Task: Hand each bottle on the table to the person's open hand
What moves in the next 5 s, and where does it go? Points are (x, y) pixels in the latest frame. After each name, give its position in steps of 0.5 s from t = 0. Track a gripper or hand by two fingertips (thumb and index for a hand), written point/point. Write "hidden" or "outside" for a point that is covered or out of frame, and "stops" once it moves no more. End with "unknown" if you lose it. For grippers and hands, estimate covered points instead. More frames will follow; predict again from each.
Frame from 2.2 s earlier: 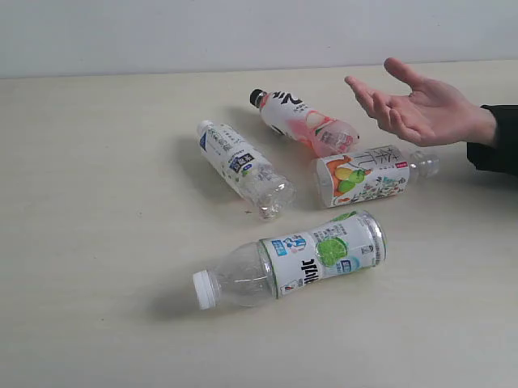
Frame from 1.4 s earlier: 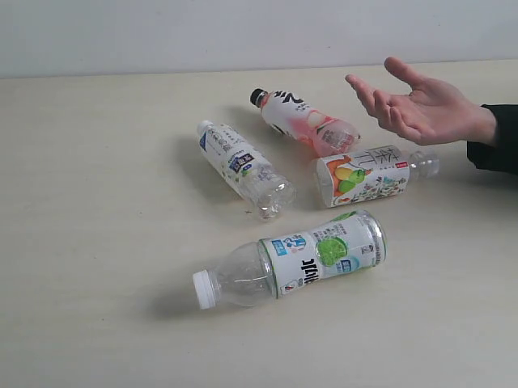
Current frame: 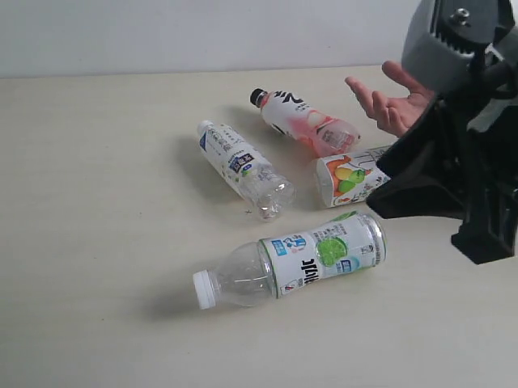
lime-label clear bottle: (295, 260) (295, 260) (295, 263) (296, 269) (298, 273) (322, 262) (411, 234) (456, 112) (456, 91) (438, 136) (434, 127)
person's hand: (385, 65)/(346, 79) (385, 66)/(343, 83) (384, 67)/(341, 86) (384, 67)/(341, 86) (384, 68)/(341, 86) (384, 69)/(342, 88) (384, 70)/(342, 89) (382, 74)/(342, 91) (384, 74)/(346, 92) (390, 87)/(346, 102) (399, 86)/(352, 96)
robot's right gripper: (376, 207)/(385, 169) (299, 262)/(306, 202) (307, 302)/(293, 231) (311, 301)/(295, 236) (310, 298)/(298, 247) (317, 289)/(310, 232) (379, 255)/(418, 204) (419, 140)/(484, 116) (414, 74)/(472, 66) (405, 142)/(452, 131) (399, 119)/(446, 108)

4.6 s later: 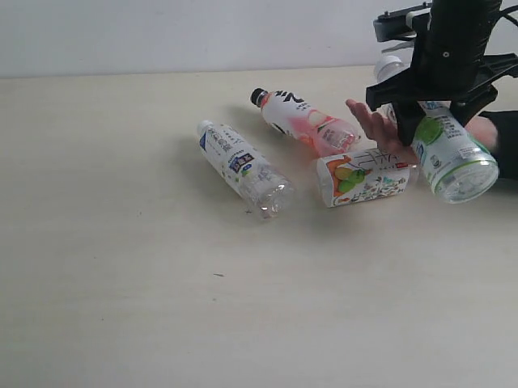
lime-label clear bottle: (438, 136) (433, 125) (431, 118) (431, 120) (427, 119) (417, 113) hidden hidden hidden hidden hidden
person's hand: (390, 87)/(347, 102) (402, 86)/(354, 94) (409, 85)/(356, 91) (410, 86)/(354, 94) (417, 90)/(351, 97) (411, 84)/(348, 94) outside outside outside outside outside
robot's right gripper: (404, 143)/(452, 132) (398, 124)/(444, 113) (397, 125)/(444, 114) (387, 129)/(446, 116) (392, 94)/(462, 79) (498, 10)/(500, 10) outside outside outside outside outside

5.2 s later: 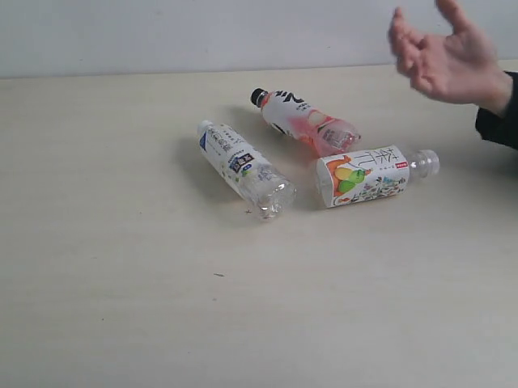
white and blue label bottle: (246, 169) (246, 169) (246, 169) (246, 169) (246, 169) (246, 169) (246, 169) (246, 169) (244, 170) (243, 114) (311, 88)
person's hand: (439, 1)/(398, 10) (400, 42)/(359, 52) (385, 57)/(346, 66) (386, 53)/(351, 58) (387, 48)/(355, 48) (386, 50)/(356, 48) (387, 52)/(357, 48) (388, 54)/(362, 51) (390, 55)/(368, 52) (388, 51)/(367, 48) (387, 53)/(363, 54)
robot's right gripper: outside outside outside (498, 119)/(500, 119) (391, 185)/(408, 179) (273, 124)/(309, 119) (217, 148)/(256, 122) (227, 174)/(263, 145) (237, 195)/(265, 171) (228, 150)/(263, 130) (240, 76)/(287, 57)

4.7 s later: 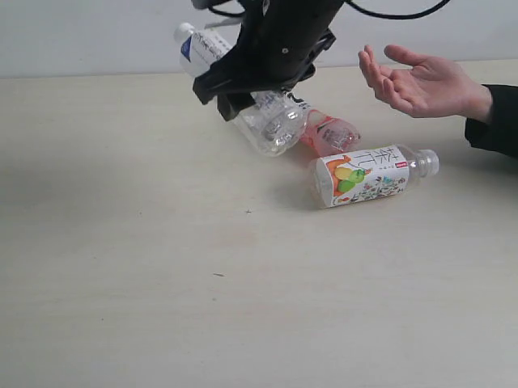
white and blue label bottle: (243, 91) (357, 86) (470, 80) (440, 88) (420, 99) hidden hidden hidden hidden hidden hidden
person's hand: (387, 49)/(367, 47) (387, 56)/(361, 59) (387, 63)/(355, 72) (401, 65)/(372, 70) (397, 66)/(360, 73) outside outside outside outside outside (411, 9)/(367, 24)
robot's right gripper: (226, 115)/(267, 96) (303, 72)/(354, 45) (448, 104)/(507, 86) (409, 109)/(458, 93) (388, 125)/(447, 104) (453, 53)/outside outside outside stops

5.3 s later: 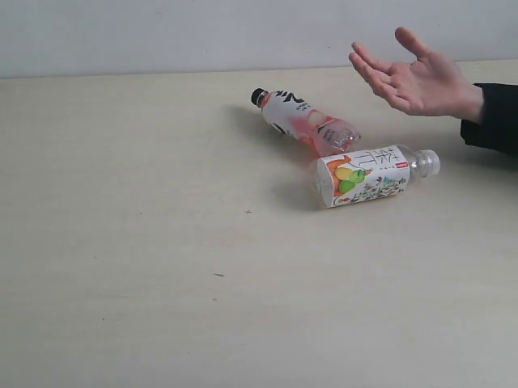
person's hand: (398, 31)/(354, 44) (395, 48)/(346, 76) (393, 55)/(343, 85) (391, 56)/(342, 80) (390, 55)/(341, 76) (391, 48)/(343, 75) (392, 55)/(342, 68) (388, 55)/(342, 73) (385, 59)/(343, 75) (385, 62)/(341, 76) (382, 65)/(340, 76)
robot's left gripper: outside outside outside outside outside outside outside (221, 118)/(221, 119) (349, 169)/(349, 169) (371, 159)/(371, 159) (361, 152)/(376, 192)

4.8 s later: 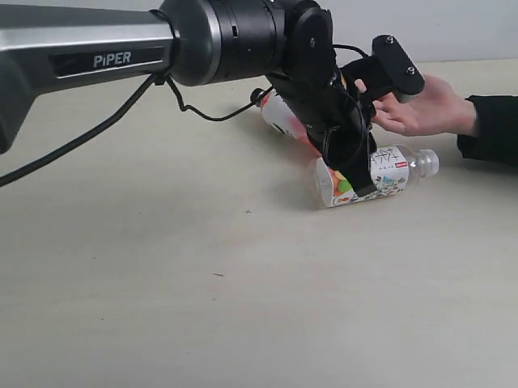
fruit-label tea bottle: (372, 175) (372, 175) (376, 175) (388, 175) (400, 175) (413, 175) (430, 122) (448, 69) (406, 46) (392, 66) (412, 71)
person's hand: (384, 64)/(340, 77) (380, 66)/(340, 76) (380, 68)/(342, 75) (380, 68)/(342, 75) (380, 67)/(343, 76) (380, 67)/(344, 76) (381, 71)/(344, 82) (381, 74)/(344, 87) (383, 78)/(347, 94) stops
robot's left gripper: (367, 164)/(373, 180) (353, 164)/(363, 214) (357, 164)/(366, 214) (355, 165)/(367, 221) (344, 193)/(352, 235) (355, 188)/(370, 230) (375, 143)/(417, 176) (459, 111)/outside (401, 119)/(463, 118) (393, 116)/(455, 100) (420, 142)/(480, 126)

